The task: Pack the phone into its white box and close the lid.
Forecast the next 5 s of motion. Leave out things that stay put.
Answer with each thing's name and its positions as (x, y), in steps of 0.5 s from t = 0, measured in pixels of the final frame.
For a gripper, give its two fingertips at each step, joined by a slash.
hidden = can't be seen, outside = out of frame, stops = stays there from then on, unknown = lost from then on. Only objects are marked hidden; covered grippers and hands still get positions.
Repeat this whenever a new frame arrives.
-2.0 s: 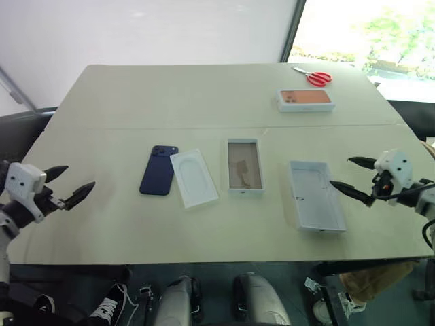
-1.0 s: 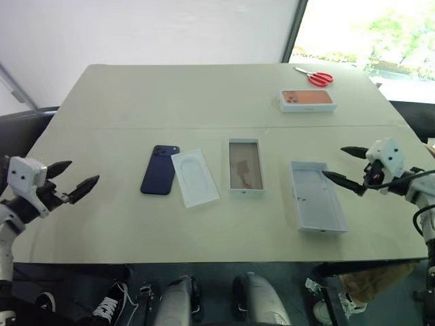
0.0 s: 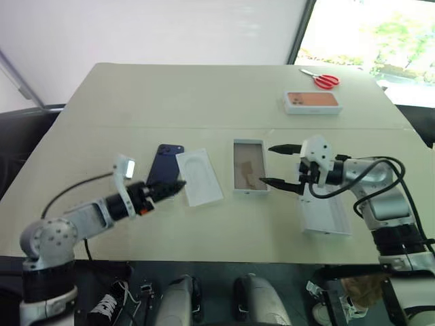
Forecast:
white insert tray: (199, 177) (201, 177) (201, 177) (201, 177) (201, 173) (200, 168) (180, 151) (179, 150) (186, 145) (203, 151) (227, 170)
white box base: (250, 167) (251, 167) (251, 167) (251, 167) (251, 167) (251, 167) (251, 167) (252, 168) (227, 180) stops
left gripper: (181, 183)/(186, 182) (186, 189)/(190, 187) (193, 185)/(198, 181) (196, 181)/(202, 176) (194, 182)/(197, 180) (192, 182)/(194, 180) (171, 167)/(173, 165) (171, 166)/(173, 164) (175, 162)/(177, 160) (190, 164)/(192, 163) (211, 182)/(213, 181)
right gripper: (268, 149)/(259, 179) (271, 148)/(261, 177) (272, 144)/(261, 173) (272, 141)/(261, 170) (273, 141)/(261, 170) (273, 141)/(261, 170) (245, 175)/(240, 203) (247, 189)/(246, 194) (223, 196)/(222, 215) (254, 163)/(249, 185) (258, 162)/(252, 183)

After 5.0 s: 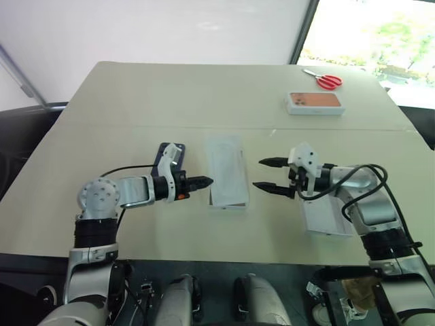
left gripper: (211, 182)/(213, 181) (217, 177)/(224, 173) (178, 170)/(193, 175) (171, 164)/(187, 170) (170, 161)/(187, 166) (169, 160)/(185, 164) (161, 160)/(174, 161) (151, 162)/(158, 158) (156, 161)/(163, 156) (154, 164)/(163, 159) (155, 167)/(162, 162)
right gripper: (258, 162)/(252, 183) (258, 158)/(250, 179) (233, 164)/(231, 169) (225, 172)/(226, 174) (228, 175)/(229, 177) (222, 177)/(222, 178) (207, 174)/(207, 175) (183, 169)/(183, 171) (183, 168)/(183, 170) (181, 170)/(181, 172) (181, 173)/(181, 175)

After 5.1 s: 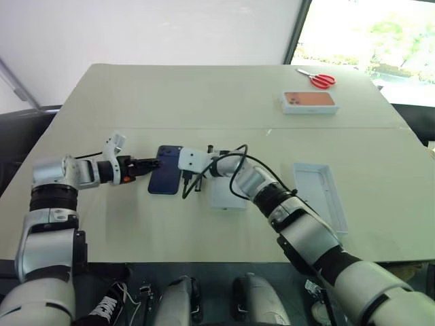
dark blue phone: (167, 170) (166, 169) (166, 169) (167, 168) (163, 164) (159, 160) (164, 158) (164, 159) (170, 158) (186, 157) (203, 157)
white insert tray: (228, 179) (229, 179) (229, 179) (230, 179) (229, 179) (229, 179) (228, 178) (222, 175) (216, 171) (214, 169) (213, 166)
white box base: (228, 180) (229, 180) (229, 180) (230, 181) (229, 180) (229, 180) (228, 180) (222, 177) (216, 172) (214, 170) (213, 168)
left gripper: (155, 167)/(162, 162) (163, 168)/(170, 164) (166, 171)/(172, 168) (167, 173)/(170, 170) (163, 169)/(166, 166) (160, 165)/(162, 162) (164, 164)/(167, 161) (165, 165)/(168, 162) (170, 165)/(174, 161) (186, 164)/(190, 160) (202, 163)/(206, 160)
right gripper: (181, 173)/(181, 175) (182, 174)/(182, 176) (182, 175)/(182, 177) (187, 177)/(187, 181) (207, 184)/(207, 197) (227, 192)/(227, 214) (226, 197)/(226, 214) (221, 196)/(220, 205) (220, 185)/(218, 195) (233, 168)/(228, 182) (247, 151)/(239, 169)

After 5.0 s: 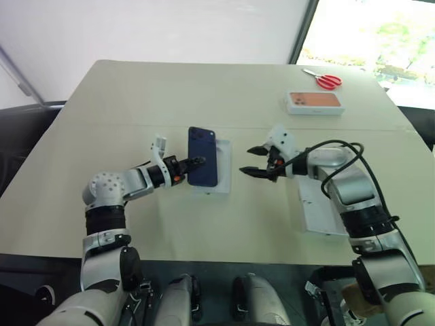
dark blue phone: (203, 157) (208, 161) (213, 164) (213, 165) (213, 166) (213, 166) (216, 166) (244, 171) (266, 172) (277, 173) (277, 173)
white insert tray: (213, 166) (213, 166) (213, 166) (213, 166) (213, 166) (213, 167) (216, 167) (244, 171) (266, 172) (277, 173) (277, 173)
white box base: (213, 168) (213, 168) (213, 168) (213, 168) (213, 168) (213, 168) (216, 168) (244, 172) (266, 174) (277, 175) (277, 175)
white box lid with phone picture: (324, 199) (324, 199) (324, 199) (324, 199) (324, 199) (324, 199) (325, 200) (334, 204) (343, 209) stops
left gripper: (202, 163)/(206, 160) (207, 165)/(213, 161) (211, 163)/(225, 156) (194, 159)/(205, 154) (177, 156)/(186, 153) (172, 156)/(176, 155) (198, 167)/(199, 167) (226, 171)/(227, 172) (247, 171)/(248, 173) (257, 173)/(259, 174) (257, 173)/(258, 174)
right gripper: (247, 151)/(239, 169) (251, 147)/(244, 166) (249, 148)/(241, 169) (245, 152)/(240, 167) (242, 156)/(239, 165) (238, 162)/(237, 165) (234, 170)/(234, 173) (262, 174)/(262, 176) (284, 176)/(284, 178) (294, 176)/(294, 178) (294, 175)/(294, 177)

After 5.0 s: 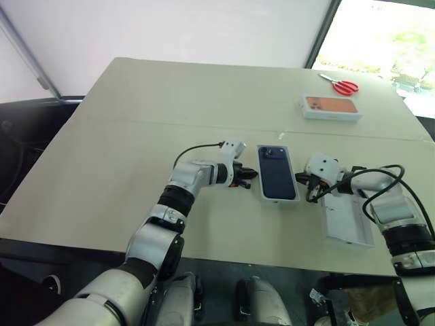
dark blue phone: (277, 173) (271, 171) (267, 170) stops
white insert tray: (277, 173) (272, 172) (268, 171) stops
white box base: (277, 175) (272, 173) (268, 172) stops
white box lid with phone picture: (347, 209) (347, 208) (351, 207) (351, 207) (351, 207) (349, 206) (341, 195) (305, 149) (234, 138) (236, 152) (239, 166)
left gripper: (257, 173)/(258, 174) (232, 165)/(233, 166) (217, 149)/(220, 150) (205, 147)/(217, 170) (213, 150)/(220, 182) (214, 156)/(221, 189) (215, 151)/(224, 183) (209, 148)/(221, 176) (199, 133)/(217, 153) (214, 141)/(224, 151) (229, 148)/(230, 150)
right gripper: (294, 175)/(294, 177) (304, 186)/(304, 187) (311, 161)/(309, 165) (319, 185)/(315, 184) (314, 200)/(307, 199) (316, 199)/(311, 199) (317, 188)/(314, 190) (290, 144)/(288, 145) (230, 129)/(228, 128) (232, 140)/(230, 139) (235, 151)/(232, 150)

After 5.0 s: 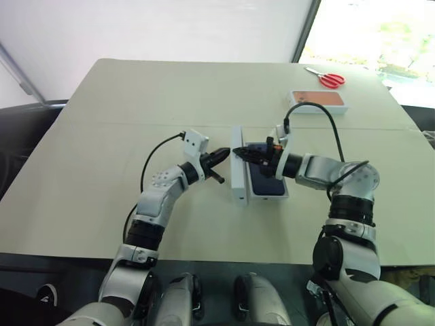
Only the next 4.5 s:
white box lid with phone picture: (239, 166) (244, 166) (264, 172) (264, 172) (265, 171) (270, 168) (272, 167) (272, 168) (271, 170) (268, 172)
left gripper: (229, 148)/(230, 150) (234, 153)/(236, 154) (253, 156)/(254, 158) (243, 156)/(245, 158) (239, 174)/(240, 176) (247, 169)/(248, 171) (248, 164)/(249, 166) (249, 152)/(250, 153) (255, 155)/(257, 156) (259, 183)/(260, 184)
right gripper: (235, 151)/(232, 150) (254, 155)/(243, 145) (307, 127)/(287, 134) (289, 147)/(288, 148) (283, 161)/(281, 163) (288, 162)/(288, 164) (291, 162)/(291, 164) (288, 153)/(287, 154) (281, 154)/(280, 156) (281, 183)/(279, 185)

